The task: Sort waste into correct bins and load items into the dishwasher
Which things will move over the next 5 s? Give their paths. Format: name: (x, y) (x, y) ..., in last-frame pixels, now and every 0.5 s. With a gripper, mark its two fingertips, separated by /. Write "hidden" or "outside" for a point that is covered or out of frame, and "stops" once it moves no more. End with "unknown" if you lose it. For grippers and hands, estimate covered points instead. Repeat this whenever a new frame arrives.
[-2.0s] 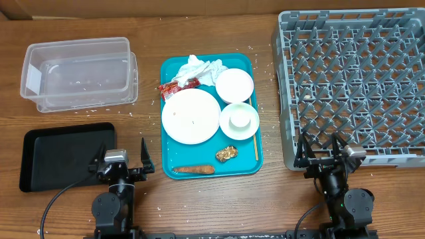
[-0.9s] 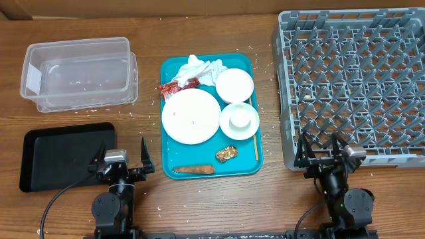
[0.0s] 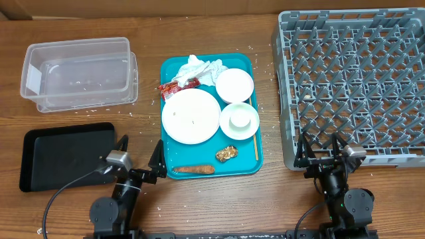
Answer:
robot's left gripper: (128, 136)/(160, 140) (134, 129)/(164, 139) (162, 88)/(184, 94) (204, 83)/(230, 84) (201, 83)/(234, 87) (200, 92)/(231, 95) (196, 101)/(221, 94) (204, 83)/(227, 77) (205, 75)/(232, 72) (173, 68)/(201, 64) (175, 71)/(204, 75)

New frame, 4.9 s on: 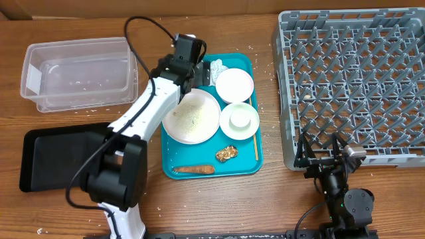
robot's left gripper: (172, 69)/(202, 70) (179, 70)/(205, 78) (180, 71)/(203, 78) (184, 70)/(199, 75) (188, 71)/(195, 73) (190, 58)/(190, 58) (141, 21)/(141, 21) (71, 35)/(76, 33) (70, 51)/(103, 36) (174, 53)/(203, 59) (143, 76)/(173, 87)

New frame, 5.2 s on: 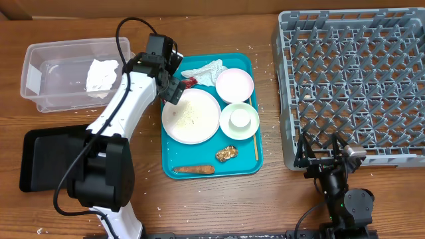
red wrapper: (175, 88) (175, 88) (175, 88) (175, 88) (167, 72) (152, 45) (137, 19) (113, 37) (87, 76) stops
robot's left gripper: (147, 78)/(174, 92) (152, 76)/(176, 92) (161, 82)/(175, 91) (163, 83)/(174, 90) (156, 84)/(165, 89) (161, 88)/(161, 88) (147, 27)/(147, 27) (68, 51)/(77, 46) (91, 54)/(119, 39) (164, 45)/(194, 47) (190, 67)/(215, 70)

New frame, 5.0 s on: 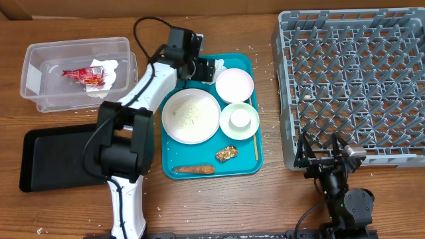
crumpled white napkin: (205, 71) (204, 71) (201, 63) hidden hidden hidden (78, 80) stops
robot's left gripper: (190, 67)/(214, 70) (191, 73)/(210, 75) (198, 73)/(199, 73) (125, 18)/(125, 18) (59, 65)/(89, 47) (111, 65)/(141, 51) (167, 86)/(198, 82) (181, 121)/(197, 119) (191, 141)/(191, 141) (188, 152)/(188, 152) (185, 144)/(186, 144)

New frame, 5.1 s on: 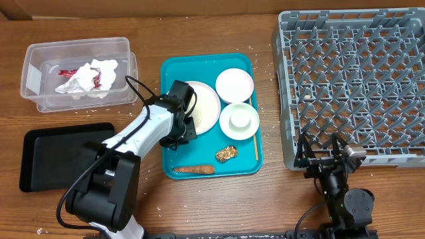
large pale pink plate: (191, 109) (191, 106) (191, 106) (191, 106) (188, 108) (185, 110) (183, 112) (178, 111) (171, 109) (160, 108) (121, 114)
white rice: (190, 110) (190, 107) hidden hidden hidden hidden hidden hidden (170, 109) (159, 108) hidden
teal tray: (211, 116) (211, 116) (211, 116) (211, 116) (209, 117) (206, 117) (204, 118) stops
small pale pink bowl: (234, 86) (234, 86) (234, 86) (234, 86) (232, 86) (229, 86) (226, 86) stops
pale green bowl: (239, 121) (239, 121) (239, 121) (239, 121) (237, 121) (234, 122) (232, 122) stops
small white cup: (240, 119) (240, 119) (240, 119) (240, 119) (238, 120) (235, 120) (232, 120) stops
robot's left gripper: (182, 140)/(182, 140) (179, 126)/(180, 126) (200, 120)/(212, 120) (203, 121)/(215, 125) (205, 125)/(213, 129) (210, 126)/(210, 126) (205, 123)/(205, 123) (201, 118)/(201, 118) (200, 118)/(200, 119) (192, 116)/(192, 116) (148, 109)/(149, 109)

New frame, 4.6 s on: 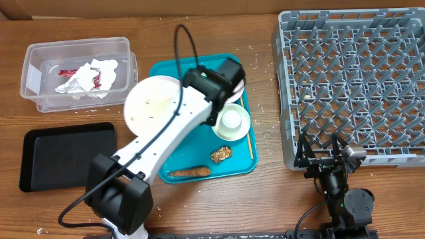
large pale pink plate: (157, 108) (112, 116) (88, 127) (88, 130) (87, 133) (89, 131) (88, 128) (84, 129) (80, 123) (86, 128) (84, 127)
white rice: (156, 108) hidden (90, 131) (87, 138) (85, 144) (87, 150) (89, 155) (89, 159) stops
robot's left gripper: (187, 113)/(187, 113) (143, 109)/(143, 109) (115, 106)/(115, 106) (99, 107)/(99, 107) (102, 111)/(102, 110) (92, 111)/(92, 111) (89, 108)/(89, 108) (75, 110)/(75, 110) (69, 106)/(69, 105) (73, 108)/(73, 108) (72, 109)/(72, 109)

